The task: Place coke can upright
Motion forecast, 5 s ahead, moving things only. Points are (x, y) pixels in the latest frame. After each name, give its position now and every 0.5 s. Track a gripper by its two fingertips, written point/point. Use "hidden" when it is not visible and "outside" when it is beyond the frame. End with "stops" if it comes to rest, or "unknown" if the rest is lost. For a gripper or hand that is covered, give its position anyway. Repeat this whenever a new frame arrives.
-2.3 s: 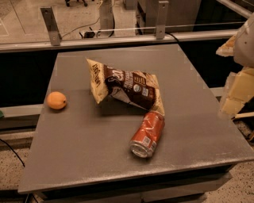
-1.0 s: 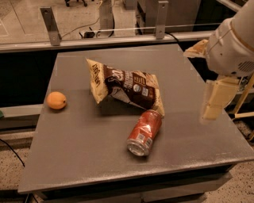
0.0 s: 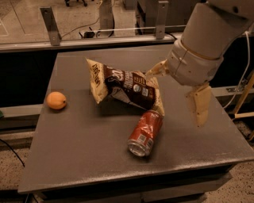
red coke can: (145, 133) (146, 134) (144, 133) (144, 133) (145, 133) (145, 134) (145, 133) (147, 131) (153, 123) (159, 116) (171, 94)
robot gripper: (146, 75)/(200, 126) (137, 80)/(198, 128) (129, 86)/(194, 130) (121, 102)/(189, 134) (116, 112)/(183, 136) (115, 117)/(178, 138) (124, 122)/(169, 137) (135, 123)/(163, 133) (140, 115)/(169, 124) (146, 108)/(175, 115) (156, 86)/(186, 92)

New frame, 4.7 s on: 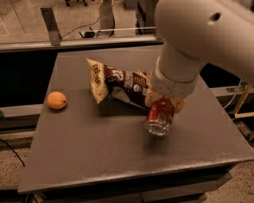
red coke can: (161, 113) (176, 85) (175, 73) (176, 76) (187, 95) (198, 109) (202, 102) (209, 86) (212, 80) (212, 78) (212, 77)
robot gripper: (148, 105)/(177, 112) (160, 77)/(191, 82) (157, 65)/(190, 69) (158, 67)/(190, 71) (171, 84)/(197, 85) (184, 97)/(203, 95) (189, 90)/(208, 88) (199, 72)/(214, 74) (203, 65)/(217, 68) (203, 65)/(218, 66) (204, 64)/(219, 64)

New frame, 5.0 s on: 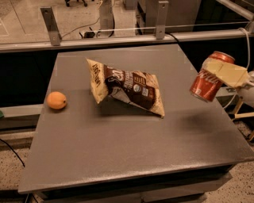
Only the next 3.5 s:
red coke can: (212, 77) (212, 79) (212, 82) (211, 89) (210, 96) (210, 100) (210, 105) (212, 107)
robot gripper: (204, 64)/(219, 64) (202, 71)/(219, 66) (200, 79)/(219, 67) (199, 86)/(219, 74) (199, 94)/(218, 81) (197, 99)/(216, 82) (196, 104)/(213, 83) (201, 117)/(227, 79)

